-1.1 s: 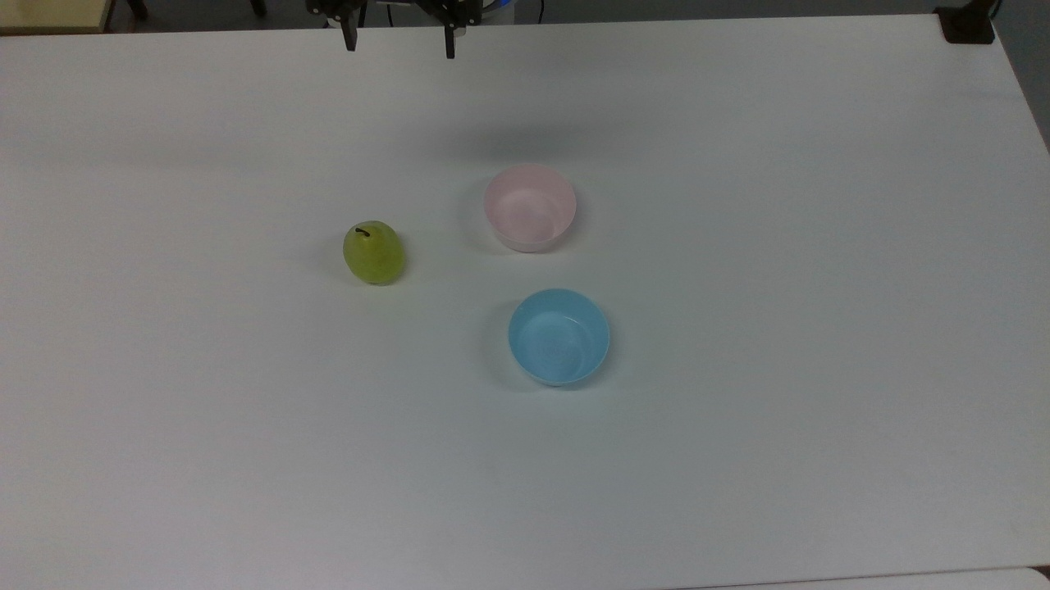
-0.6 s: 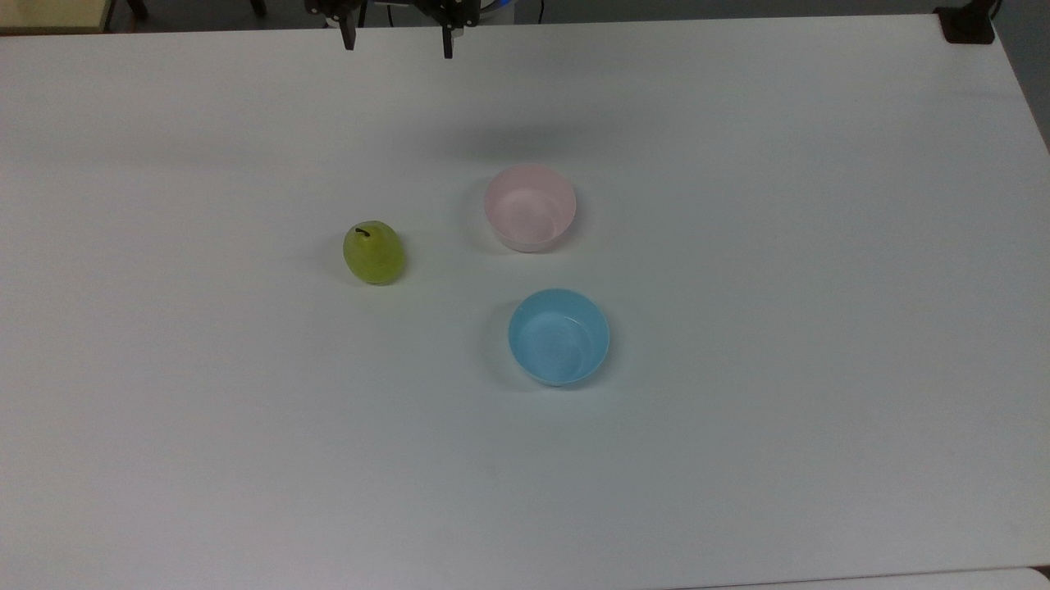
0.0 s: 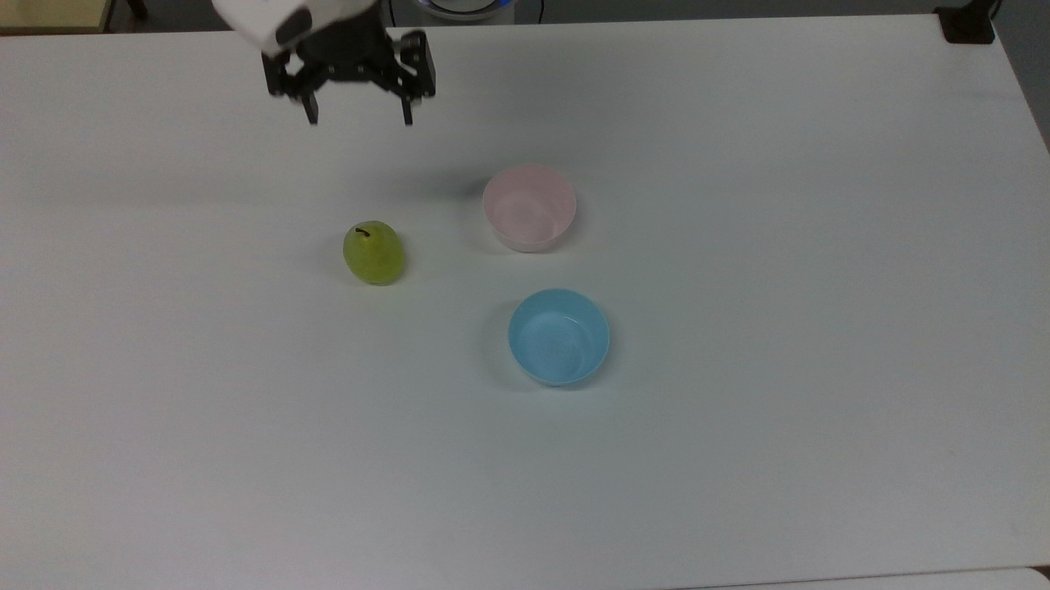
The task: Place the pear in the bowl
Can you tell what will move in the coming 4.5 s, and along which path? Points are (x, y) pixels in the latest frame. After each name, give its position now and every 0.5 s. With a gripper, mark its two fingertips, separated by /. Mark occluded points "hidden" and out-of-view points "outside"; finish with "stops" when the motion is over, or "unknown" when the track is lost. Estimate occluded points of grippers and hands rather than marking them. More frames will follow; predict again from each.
green pear: (374, 252) (374, 252) (375, 254) (372, 243) (375, 186) (490, 163) (534, 194) (535, 212) stops
black two-finger robot gripper: (313, 123)/(409, 125) (332, 216)/(416, 212) (341, 253)/(413, 248) (342, 248)/(399, 244) (344, 190)/(406, 188) (462, 166)/(521, 162) (508, 198)/(562, 192) (508, 215)/(566, 208) (477, 186)/(555, 182) (423, 131)/(512, 136)

